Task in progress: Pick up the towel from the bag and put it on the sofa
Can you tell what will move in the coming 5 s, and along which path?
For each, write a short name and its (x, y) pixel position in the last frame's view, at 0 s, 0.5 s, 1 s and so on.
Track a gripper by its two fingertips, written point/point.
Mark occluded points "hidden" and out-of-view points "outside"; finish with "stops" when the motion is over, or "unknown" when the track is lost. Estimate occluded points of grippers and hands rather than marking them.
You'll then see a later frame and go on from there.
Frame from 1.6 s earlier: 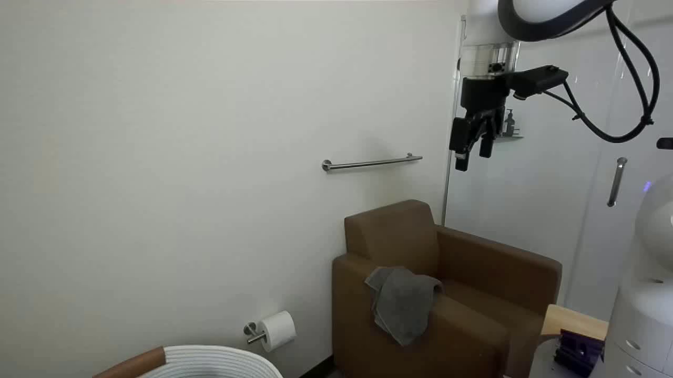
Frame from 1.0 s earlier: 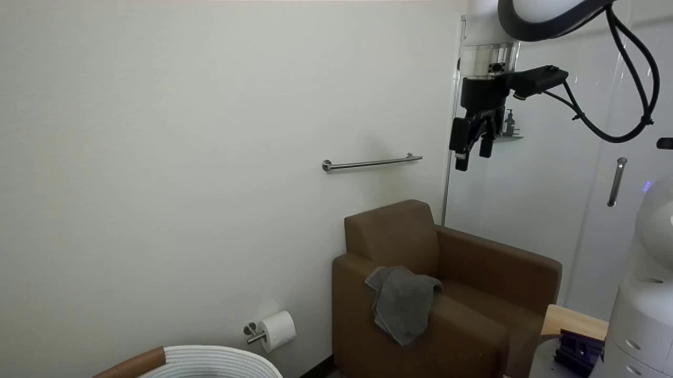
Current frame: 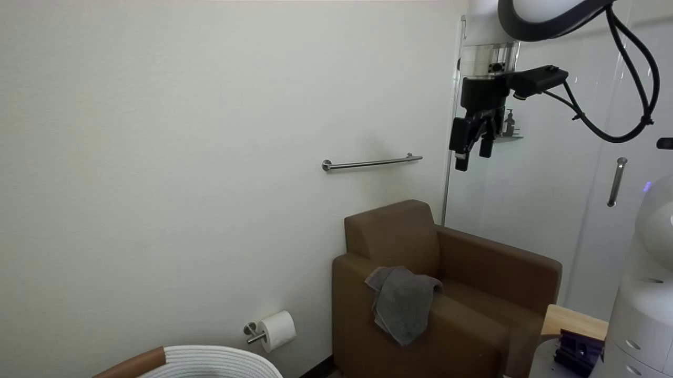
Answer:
gripper: (484, 157)/(462, 169) (484, 157)/(462, 169) (484, 157)/(462, 169) (484, 157)/(462, 169) (456, 179)/(427, 192) (386, 199)/(352, 203) (374, 203)/(341, 207) (347, 224)/(313, 233) (277, 296)/(229, 336) (262, 307)/(212, 353) (260, 310)/(210, 354)

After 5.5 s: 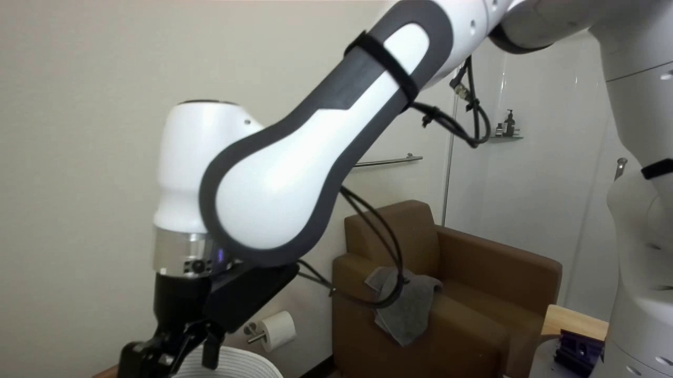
gripper: (210, 366)/outside outside outside outside outside outside outside outside outside outside outside

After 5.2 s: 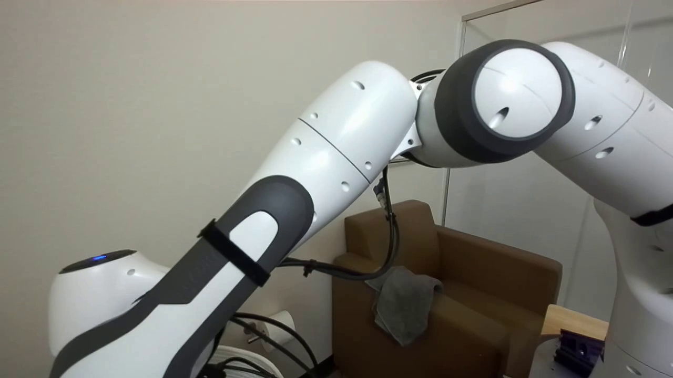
gripper: outside outside outside outside outside (138, 322)/(117, 313) (189, 315)/(154, 310) outside outside outside outside

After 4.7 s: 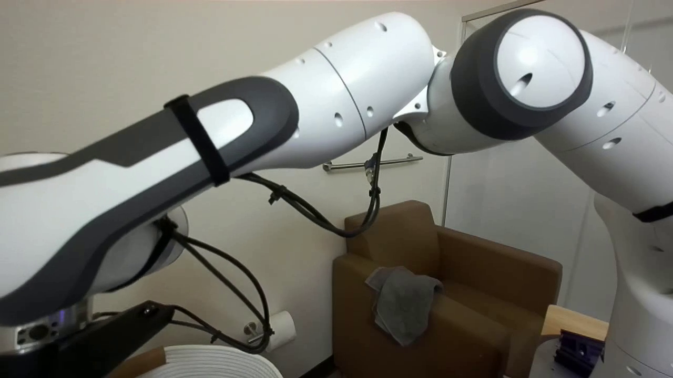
blue and white striped towel: hidden hidden hidden hidden hidden (44, 373) (131, 346) (183, 328) (198, 326) (222, 305) (269, 255)
gripper: outside outside outside outside outside outside (115, 273)/(111, 269) (186, 228)/(183, 224) (184, 230)/(181, 226) (218, 210)/(215, 208) (267, 129)/(265, 127)

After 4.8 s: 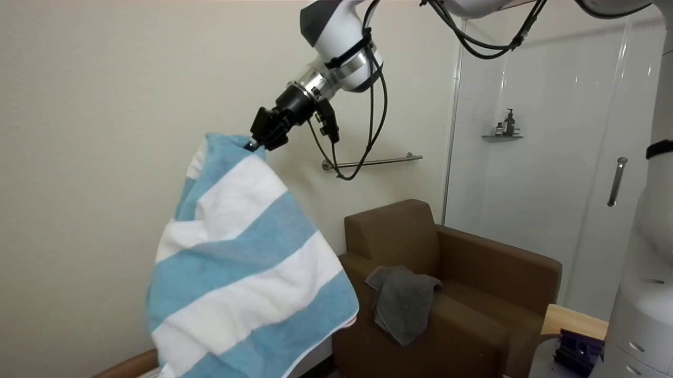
blue and white striped towel: (244, 275) (305, 225) (367, 174) (396, 150) (380, 172) (416, 177) (445, 187) (445, 217) (450, 276) stops
gripper: (247, 160)/(244, 158) (302, 92)/(300, 90) (381, 61)/(379, 60) (392, 67)/(390, 66) (379, 91)/(377, 91) (421, 108)/(419, 108) (457, 119)/(455, 119) (458, 116)/(450, 117) (462, 91)/(445, 93) (448, 69)/(429, 70) (438, 79)/(421, 75)

